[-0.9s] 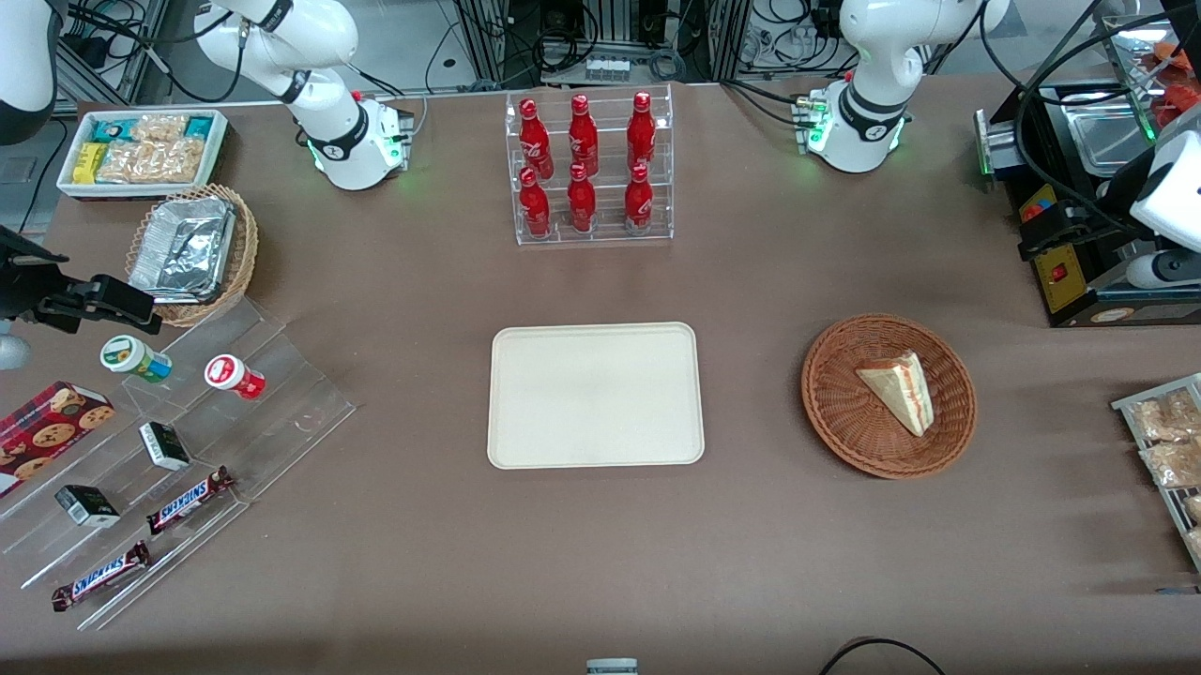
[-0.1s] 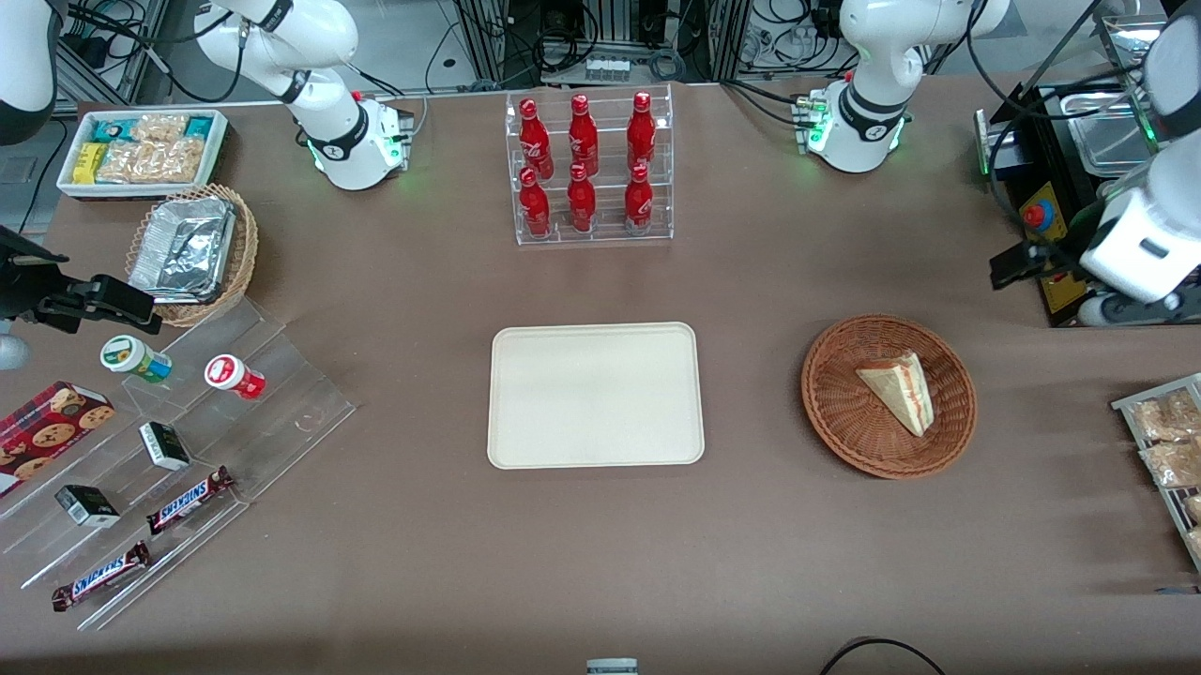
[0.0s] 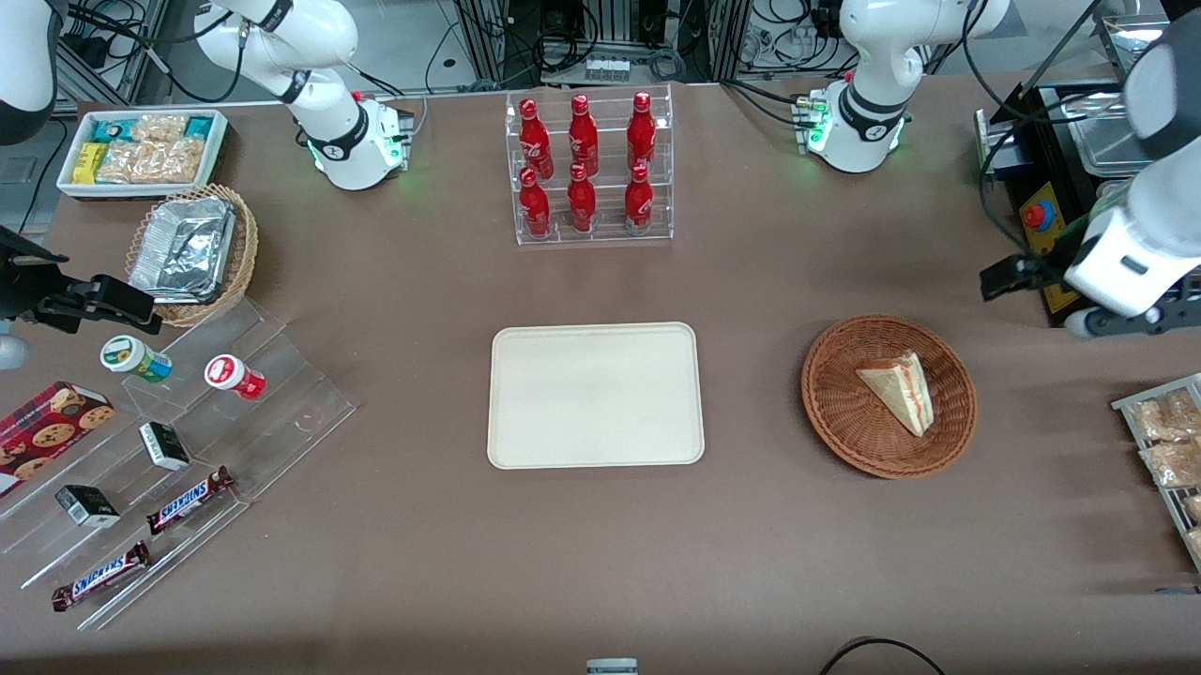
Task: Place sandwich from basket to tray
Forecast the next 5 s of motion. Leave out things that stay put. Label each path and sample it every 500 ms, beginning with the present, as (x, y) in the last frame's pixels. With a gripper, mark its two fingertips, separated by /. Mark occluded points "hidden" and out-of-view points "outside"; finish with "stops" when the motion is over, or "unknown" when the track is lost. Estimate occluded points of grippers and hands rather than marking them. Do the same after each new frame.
triangular sandwich: (901, 390) (901, 390) (901, 390) (901, 390) (901, 390) (901, 391) (904, 392) (898, 391) (849, 392) (754, 388) (683, 385)
gripper: (989, 292)/(1061, 283) (951, 340)/(1010, 322) (921, 378)/(969, 352) (898, 395)/(941, 366) (886, 395)/(928, 368) (883, 390)/(915, 367) (895, 384)/(907, 375) (910, 377)/(917, 372) (841, 370)/(851, 367) (743, 358)/(753, 358) (684, 361)/(694, 362)

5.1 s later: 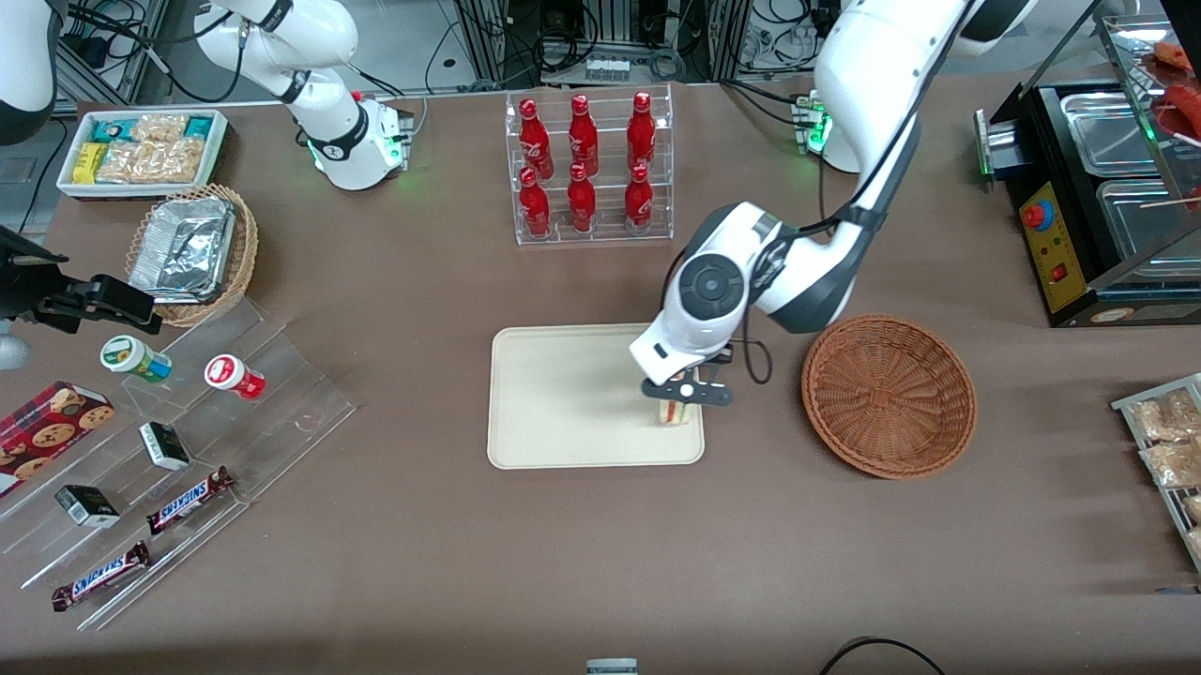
triangular sandwich: (674, 384) (655, 389) (651, 401) stops
gripper: (679, 362)/(688, 363) (655, 369)/(664, 370) (653, 383)/(661, 383) (642, 380)/(650, 380) (629, 378)/(660, 379) (618, 384)/(668, 386) (640, 396)/(695, 396) (726, 426)/(787, 419) (826, 421)/(890, 412) (920, 372)/(989, 363) (966, 299)/(1042, 292)

